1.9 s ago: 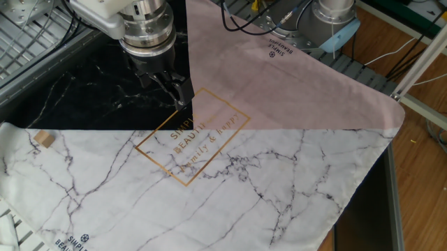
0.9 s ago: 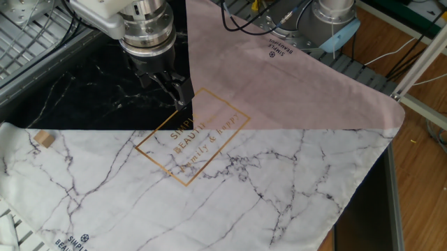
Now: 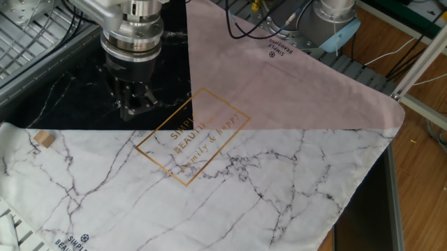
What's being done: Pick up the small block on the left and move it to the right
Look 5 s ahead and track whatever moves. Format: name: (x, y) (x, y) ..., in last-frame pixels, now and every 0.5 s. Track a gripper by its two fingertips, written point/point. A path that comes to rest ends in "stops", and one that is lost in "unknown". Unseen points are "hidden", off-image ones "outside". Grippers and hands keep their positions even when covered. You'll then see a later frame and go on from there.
gripper: (128, 115)/(128, 115) (149, 111)/(149, 111) (159, 110)/(159, 110) (152, 116)/(152, 116) (153, 112)/(152, 112) (168, 119)/(167, 118) (118, 120)/(117, 120) (81, 125)/(80, 125) (79, 124)/(79, 124) (66, 131)/(61, 129) (52, 138)/(25, 128)

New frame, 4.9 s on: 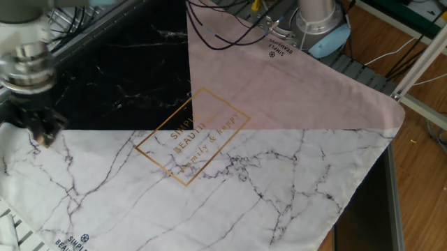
gripper: (59, 145)/(36, 136) (43, 129)/(9, 115) (40, 138)/(9, 125) (42, 141)/(13, 128) (59, 132)/(33, 122) (55, 138)/(28, 127) (50, 150)/(28, 138) (44, 154)/(24, 141) (48, 151)/(30, 140) (51, 146)/(34, 136) (49, 144)/(38, 138)

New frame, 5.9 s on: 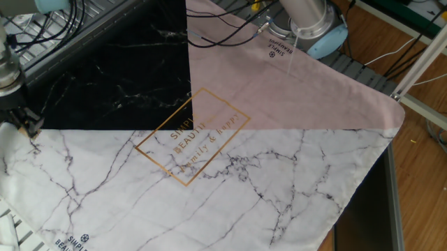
small wooden block: (28, 130) (49, 157) (73, 178) (90, 183) (95, 183) (112, 197) (129, 211) (156, 232) (172, 245) hidden hidden
gripper: (35, 136)/(26, 130) (48, 162)/(39, 156) (83, 187)/(74, 181) (101, 191)/(92, 185) (87, 177)/(75, 172) (91, 181)/(79, 176) (133, 212)/(122, 206) (170, 240)/(159, 232) outside/(171, 244) outside/(168, 250) outside

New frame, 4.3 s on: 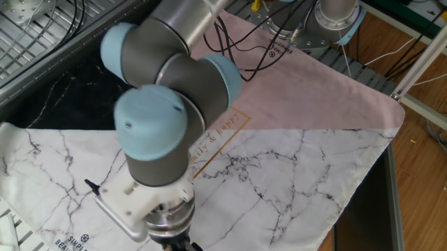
gripper: outside/(171, 247) outside/(166, 250) outside outside outside/(158, 249) outside/(155, 243) outside/(156, 241) outside/(153, 245) (136, 245)/(135, 244) (98, 237)/(97, 236) (92, 236)/(91, 235)

